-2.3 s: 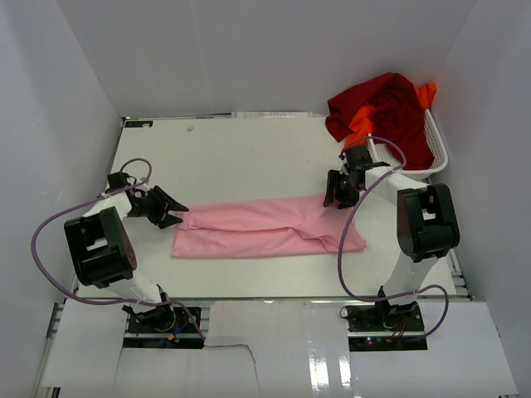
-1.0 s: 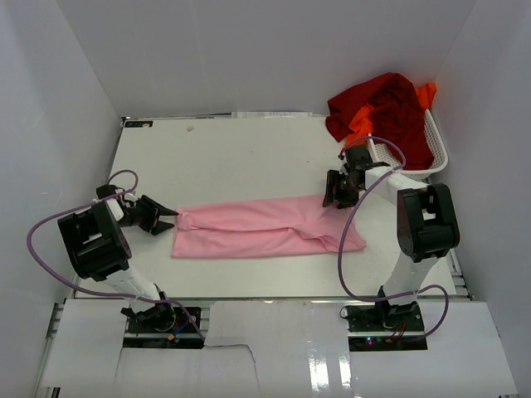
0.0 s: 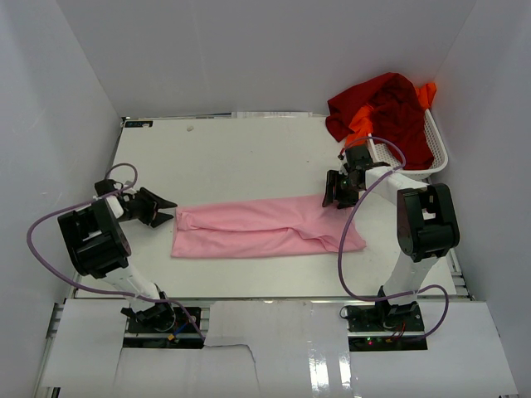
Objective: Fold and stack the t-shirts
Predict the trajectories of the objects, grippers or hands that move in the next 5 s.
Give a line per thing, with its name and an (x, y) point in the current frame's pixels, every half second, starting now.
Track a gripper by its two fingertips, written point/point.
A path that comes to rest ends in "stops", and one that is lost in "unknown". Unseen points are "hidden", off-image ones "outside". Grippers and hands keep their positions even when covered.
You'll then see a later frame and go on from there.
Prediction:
pink t-shirt: (270, 228) (270, 228) (270, 228) (270, 228) (270, 228) (269, 228) (267, 226) (265, 222) (263, 217) (264, 211) (265, 204)
robot's left gripper: (173, 215)/(176, 204) (176, 213)/(179, 203) (179, 209)/(180, 207) (179, 211)/(181, 206) (181, 213)/(181, 211) (179, 205)/(179, 205) (180, 202)/(180, 202) (182, 193)/(182, 193) (179, 182)/(179, 182) (182, 189)/(182, 189) (180, 191)/(180, 191)
robot's right gripper: (324, 205)/(338, 207) (323, 205)/(338, 207) (323, 205)/(338, 207) (323, 205)/(338, 207) (323, 205)/(338, 207) (322, 205)/(337, 207) (322, 205)/(337, 207) (322, 205)/(337, 207) (322, 205)/(337, 207) (320, 194)/(334, 196) (314, 174)/(328, 175)

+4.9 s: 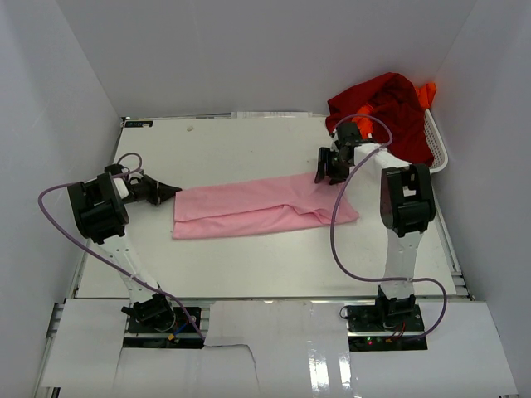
pink t-shirt: (265, 207) (265, 197) stops
robot's left gripper: (181, 189)/(181, 189) (178, 194)/(178, 194) (178, 205)/(179, 198) (165, 194)/(168, 186) (196, 180)/(204, 175) (247, 159)/(255, 157) (270, 163)/(278, 161) (271, 170)/(279, 167) (274, 186)/(281, 184) stops
robot's right gripper: (316, 181)/(331, 183) (312, 164)/(326, 165) (311, 156)/(325, 157) (310, 141)/(325, 141) (292, 182)/(308, 176) (303, 202)/(319, 200) (294, 196)/(308, 199) (299, 193)/(313, 198) (299, 188)/(312, 193) (298, 183)/(311, 188) (299, 187)/(303, 189)

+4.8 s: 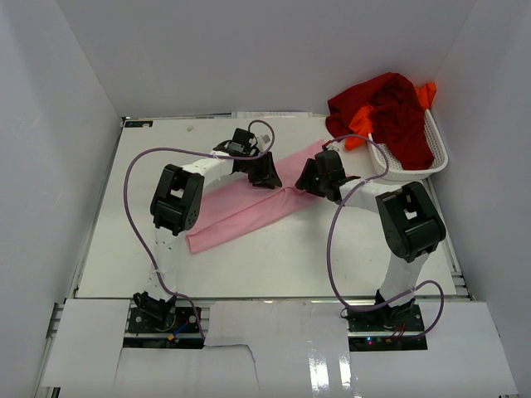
robot's left gripper: (275, 187)/(282, 185) (275, 188)/(282, 186) (274, 189)/(281, 187) (273, 191)/(280, 188) (273, 190)/(280, 188) (271, 191)/(278, 189) (259, 183)/(267, 181) (199, 211)/(209, 208) (197, 217)/(207, 214) (202, 229)/(211, 225) (228, 261)/(238, 258)
robot's right gripper: (298, 184)/(309, 188) (294, 184)/(303, 188) (297, 179)/(304, 188) (298, 181)/(297, 191) (306, 156)/(311, 164) (323, 183)/(335, 186) (321, 177)/(333, 179) (320, 180)/(332, 181) (318, 175)/(330, 176) (312, 164)/(324, 165) (301, 151)/(313, 152)

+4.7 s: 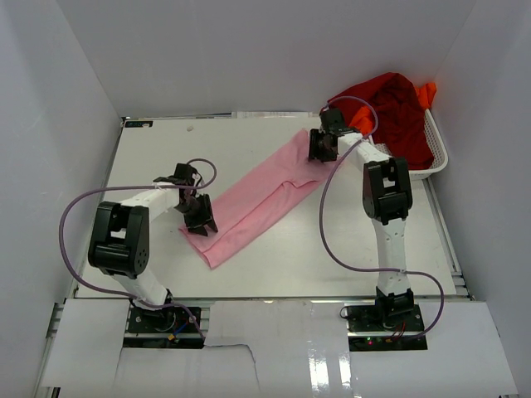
pink t-shirt: (262, 195) (268, 208) (273, 219) (275, 220) (275, 220) (275, 220) (275, 220) (276, 212) (277, 202) (271, 187) (270, 182)
robot's left gripper: (207, 234)/(217, 231) (233, 269)/(243, 266) (262, 288)/(273, 287) (279, 280)/(291, 278) (251, 208)/(263, 204) (250, 198)/(261, 196) (255, 200)/(266, 198) (257, 204)/(267, 202) (256, 190)/(266, 187) (245, 170)/(254, 167) (241, 170)/(250, 166)
robot's right gripper: (311, 160)/(322, 161) (296, 149)/(308, 151) (282, 145)/(293, 147) (281, 142)/(292, 145) (292, 128)/(304, 129) (291, 201)/(304, 201) (291, 208)/(304, 208) (288, 212)/(300, 212) (284, 193)/(296, 194) (282, 176)/(294, 177) (284, 171)/(295, 171)

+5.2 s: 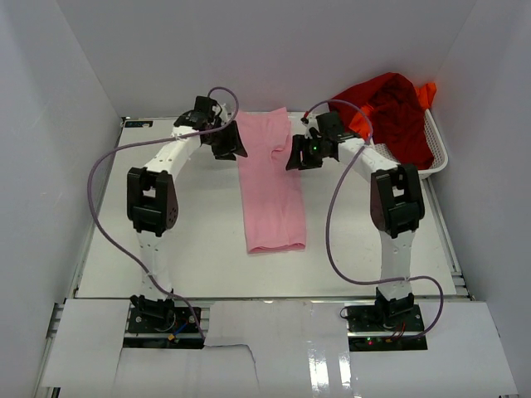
pink t-shirt: (270, 182) (270, 182) (270, 182) (270, 183) (270, 183) (270, 183) (269, 184) (269, 184) (270, 184) (269, 192) (269, 196)
robot's left gripper: (236, 159)/(247, 155) (233, 216)/(245, 213) (241, 238)/(253, 235) (245, 240)/(257, 237) (246, 247)/(257, 244) (241, 255)/(253, 251) (243, 251)/(255, 247) (245, 252)/(254, 249) (251, 252)/(251, 252) (246, 264)/(246, 264) (246, 266)/(246, 266)
robot's right gripper: (287, 168)/(298, 168) (301, 217)/(313, 217) (300, 236)/(311, 236) (299, 245)/(301, 245) (299, 248)/(299, 248) (298, 249)/(298, 249) (297, 249)/(297, 249) (297, 249)/(297, 249) (298, 250)/(298, 250) (300, 255)/(300, 255) (300, 266)/(300, 266)

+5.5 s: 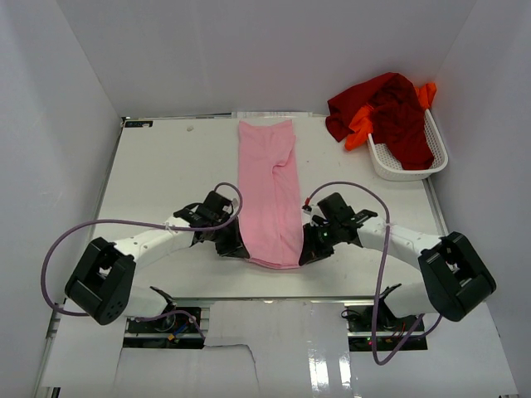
pink t-shirt: (270, 196) (270, 197) (270, 192) (269, 181) (269, 177) (269, 173) (268, 171) (268, 169) (268, 167) stops
robot's left gripper: (248, 256)/(248, 256) (246, 256)/(246, 256) (250, 241)/(250, 241) (239, 219)/(239, 219) (247, 197)/(247, 197) (252, 177)/(252, 177) (245, 170)/(245, 170) (247, 166)/(247, 166) (251, 154)/(251, 154) stops
robot's right gripper: (300, 263)/(300, 263) (302, 261)/(302, 261) (297, 248)/(297, 248) (295, 229)/(295, 229) (294, 206)/(294, 206) (293, 189)/(293, 189) (292, 179)/(292, 179) (290, 173)/(290, 173) (292, 165)/(292, 165) (291, 168)/(291, 168) (289, 164)/(289, 164)

